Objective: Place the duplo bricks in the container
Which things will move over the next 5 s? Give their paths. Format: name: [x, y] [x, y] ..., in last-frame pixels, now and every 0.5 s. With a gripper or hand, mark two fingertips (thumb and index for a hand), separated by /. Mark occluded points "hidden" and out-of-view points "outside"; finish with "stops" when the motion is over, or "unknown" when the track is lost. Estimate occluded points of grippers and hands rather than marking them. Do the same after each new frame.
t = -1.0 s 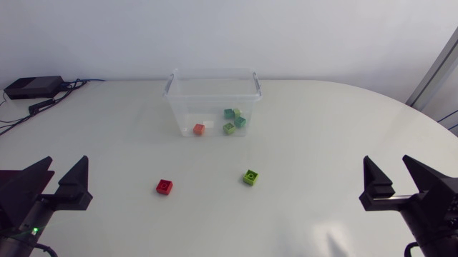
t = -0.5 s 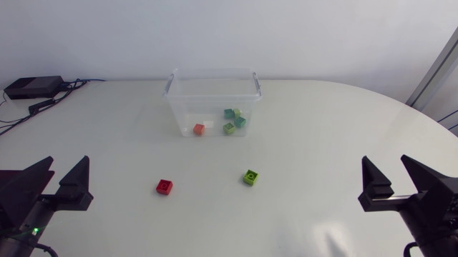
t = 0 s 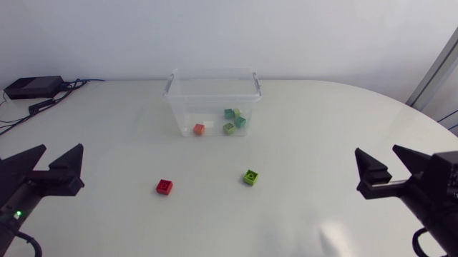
red duplo brick: [165, 187] [165, 187] [165, 187] [165, 186] [148, 187] [132, 154] [165, 97] [178, 95] [186, 106] [195, 117] [195, 117]
lime green duplo brick: [250, 178] [250, 178] [250, 178] hidden [274, 159] [280, 188] [280, 188] [280, 188] [280, 188] [280, 188] [278, 168]
clear plastic ruler: hidden hidden [281, 208] [306, 181] [309, 157] [404, 207] hidden hidden hidden hidden hidden
human hand: outside outside [316, 212]/[310, 211] [341, 187]/[334, 189] [331, 158]/[326, 156] [445, 215]/[438, 213] outside outside outside outside outside
robot's left gripper: [49, 149]/[89, 149] [111, 152]/[141, 157] [145, 177]/[169, 187] [166, 184]/[173, 187] [152, 183]/[160, 188] [137, 147]/[146, 152] [167, 87]/[176, 90] [185, 74]/[193, 75] [190, 73]/[198, 74] [174, 59]/[198, 62] [142, 45]/[173, 48]
robot's right gripper: [350, 153]/[390, 150] [306, 148]/[336, 141] [263, 178]/[283, 162] [248, 184]/[264, 163] [276, 156]/[292, 139] [284, 185]/[296, 164] [290, 207]/[293, 176] [284, 206]/[283, 179] [284, 201]/[280, 175] [282, 198]/[279, 187] [278, 178]/[277, 167]

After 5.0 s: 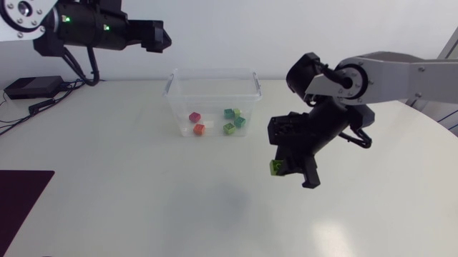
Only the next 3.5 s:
lime green duplo brick: [278, 168] [257, 116] [241, 81] [235, 87] [219, 116] [206, 117] stops
robot's left gripper: [142, 45]/[173, 48] [115, 100]/[148, 108] [92, 146]/[126, 157] [74, 155]/[111, 167] [55, 153]/[95, 165] [27, 157]/[74, 166] [16, 154]/[65, 160] [37, 155]/[82, 160]
robot's right gripper: [278, 178]/[277, 167] [252, 119]/[255, 110] [238, 83]/[244, 76] [231, 78]/[238, 72] [239, 78]/[262, 62] [293, 83]/[328, 64] [357, 106]/[405, 92] [365, 138]/[412, 131]

